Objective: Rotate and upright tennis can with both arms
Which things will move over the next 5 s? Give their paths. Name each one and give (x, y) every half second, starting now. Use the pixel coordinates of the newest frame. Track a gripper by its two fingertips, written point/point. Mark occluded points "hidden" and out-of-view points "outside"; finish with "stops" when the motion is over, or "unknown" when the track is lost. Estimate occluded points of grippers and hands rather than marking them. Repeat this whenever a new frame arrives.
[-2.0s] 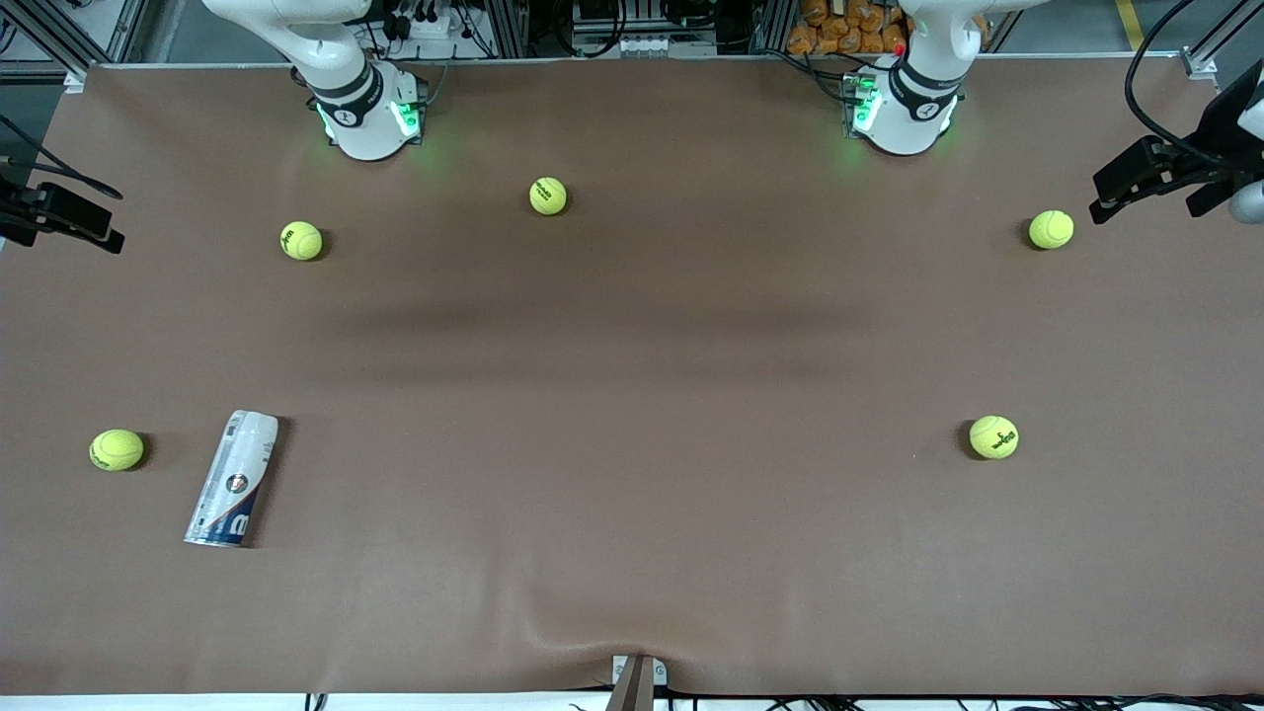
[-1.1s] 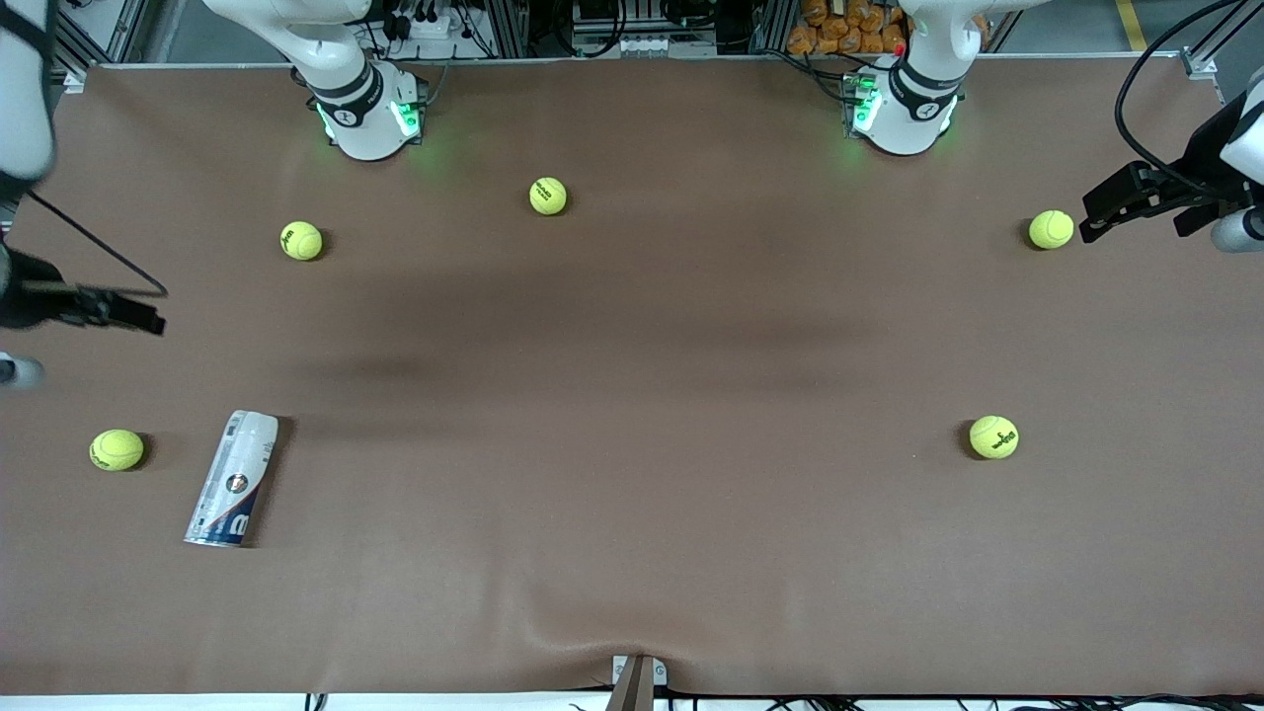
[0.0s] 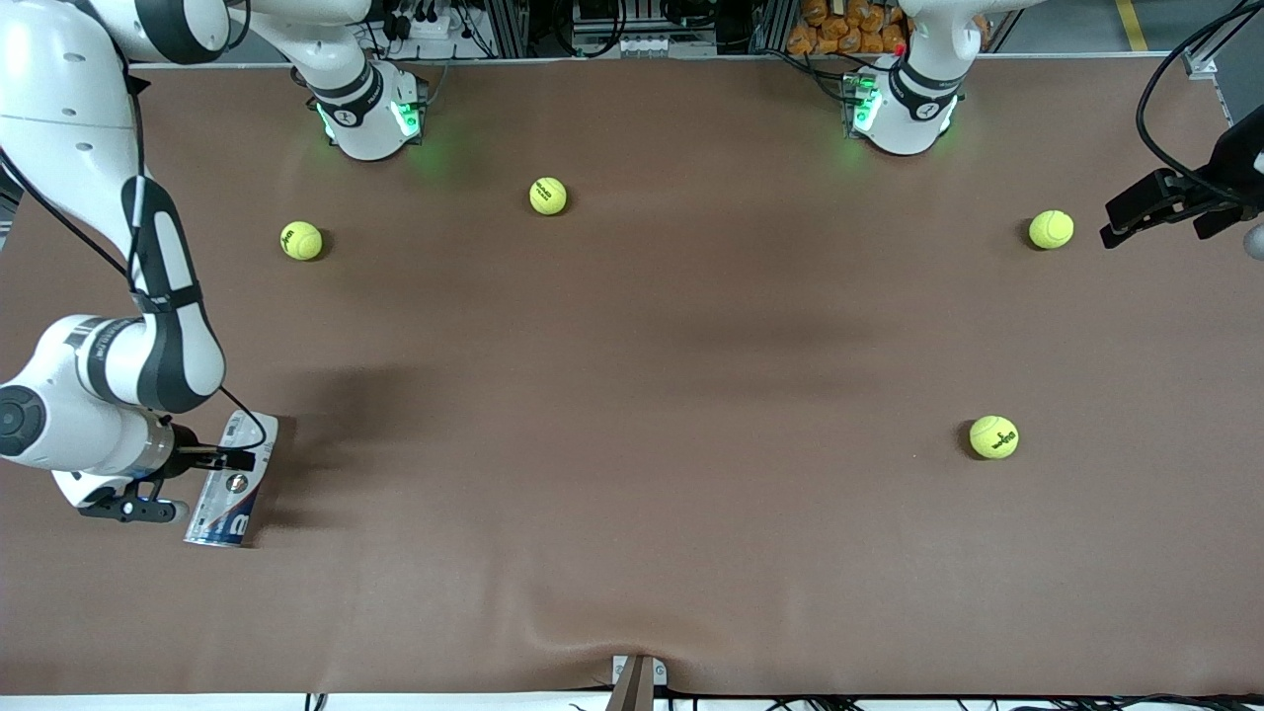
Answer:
white and blue tennis can: (231, 478) (231, 478) (233, 483) (328, 486) (437, 486) (544, 443) (626, 392) stops
robot's left gripper: (1108, 242)/(1194, 232) (1091, 251)/(1176, 243) (1091, 252)/(1175, 244) (1087, 254)/(1170, 246) (1072, 268)/(1153, 261) (1067, 276)/(1146, 269) (1046, 286)/(1120, 280) (1026, 302)/(1095, 297) (959, 334)/(1013, 331) (867, 385)/(902, 374) (782, 407)/(803, 389)
robot's right gripper: (192, 457)/(247, 461) (206, 474)/(258, 478) (217, 481)/(260, 483) (304, 493)/(349, 482) (417, 494)/(450, 452) (538, 475)/(543, 425) (647, 400)/(639, 359) (636, 413)/(632, 373) (630, 418)/(626, 371) (634, 402)/(631, 351) (567, 405)/(591, 352)

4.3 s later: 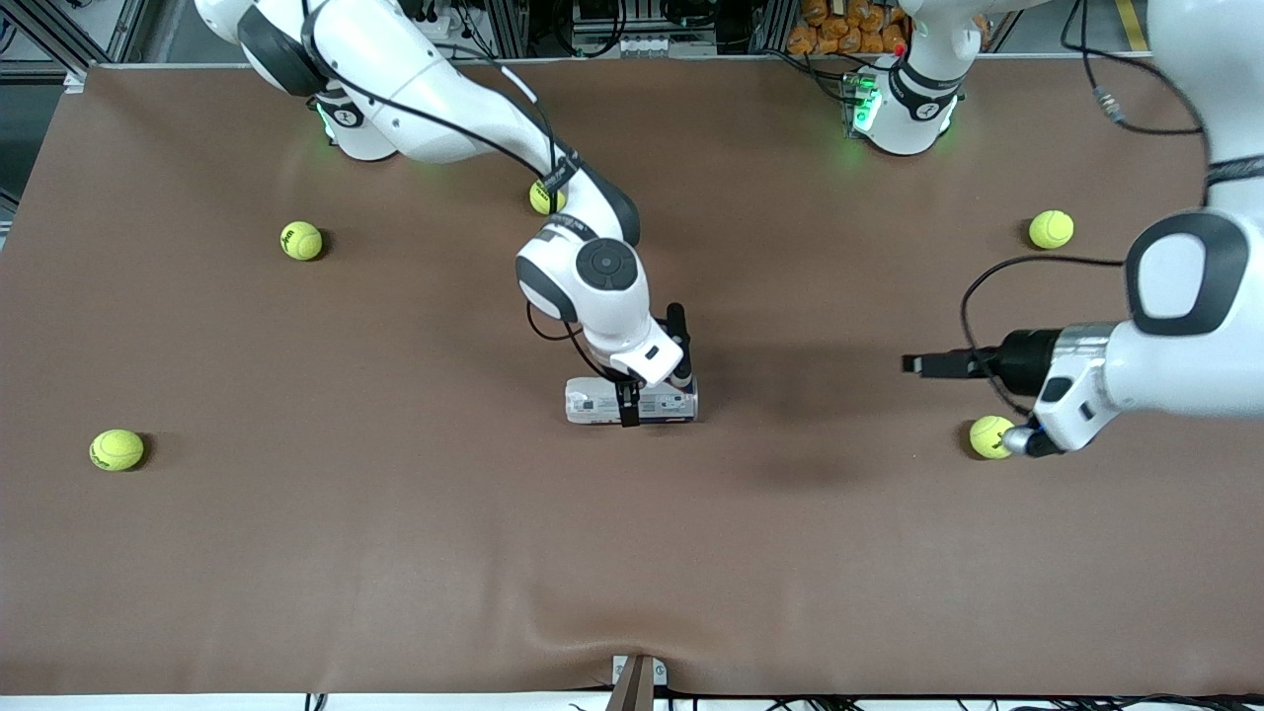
white and blue tennis can: (632, 399) (632, 391) (632, 393) (632, 395) (632, 395) (632, 395) (630, 398) (626, 406) (623, 413) (634, 407) (660, 403)
robot's left gripper: (908, 362)/(954, 357) (815, 403)/(842, 386) (743, 409)/(758, 391) (722, 413)/(728, 397) (708, 414)/(711, 401) (701, 412)/(704, 401) (682, 407)/(686, 400) (673, 405)/(673, 404) (672, 418)/(673, 418) (681, 413)/(683, 413) (688, 406)/(690, 406)
robot's right gripper: (631, 417)/(627, 369) (618, 389)/(626, 335) (490, 428)/(529, 380) (341, 444)/(400, 408) (136, 391)/(215, 370) (20, 273)/(113, 271) (30, 248)/(114, 251) (42, 250)/(124, 254) stops

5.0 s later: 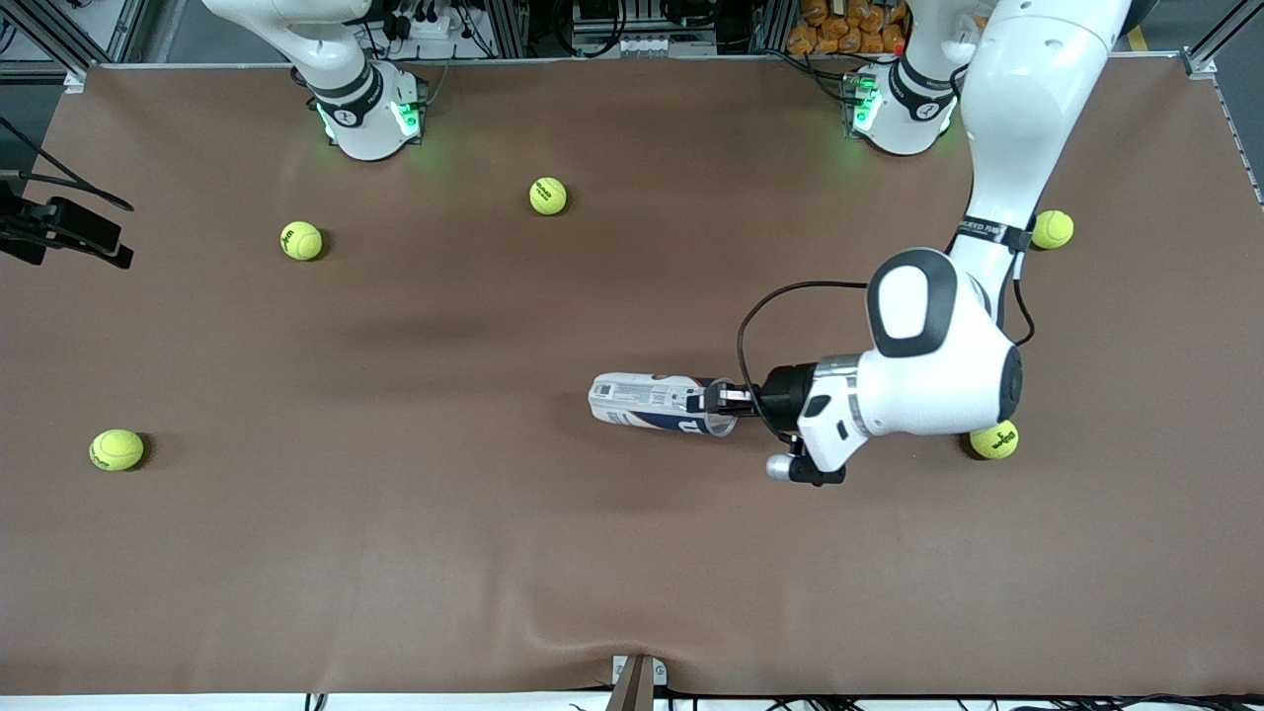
white and blue tennis can: (662, 403) (659, 394) (655, 384) stops
robot's left gripper: (688, 405)/(690, 406) (673, 389)/(676, 389) (651, 369)/(654, 370) (632, 356)/(635, 356) (627, 353)/(630, 354) (612, 355)/(644, 361) (608, 347)/(673, 356) (732, 346)/(813, 343) (948, 345)/(1037, 332) (1059, 322)/(1145, 312) (1049, 286)/(1129, 276)

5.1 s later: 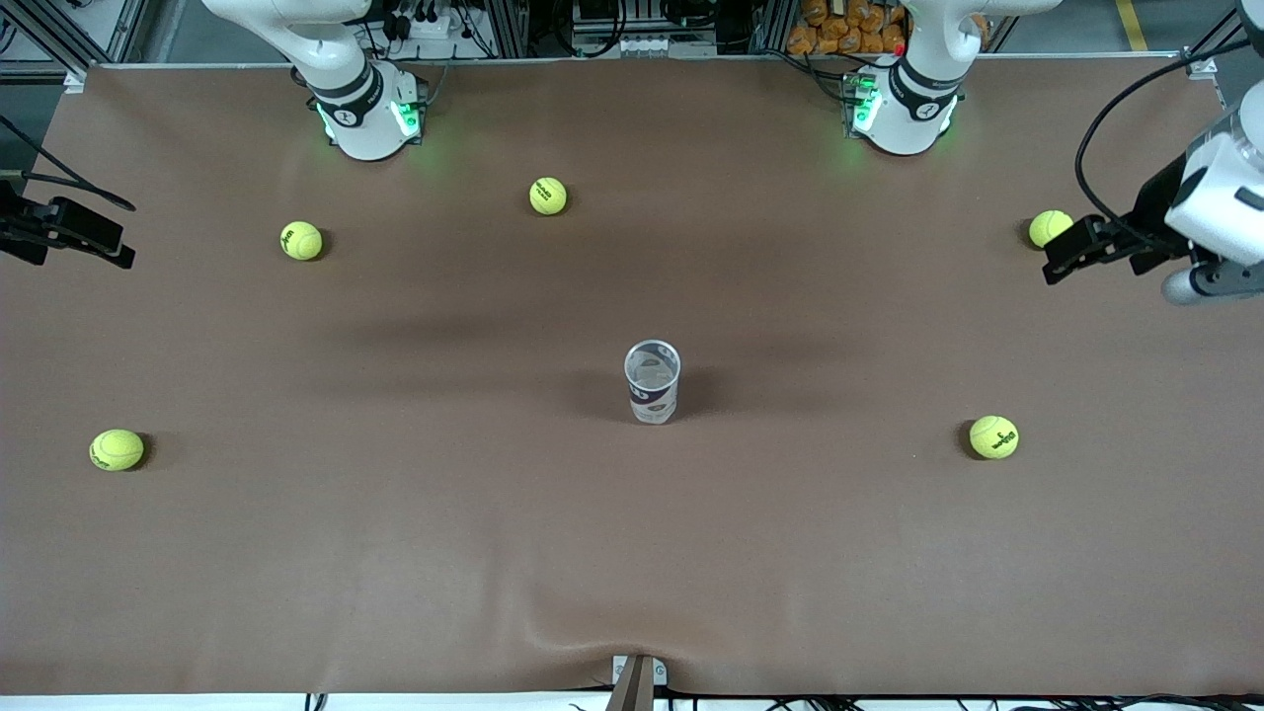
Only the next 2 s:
robot's left gripper: (1050, 277)/(1130, 268) (1063, 240)/(1145, 230) (1071, 238)/(1155, 228) (1080, 227)/(1165, 217) (1082, 220)/(1167, 209)

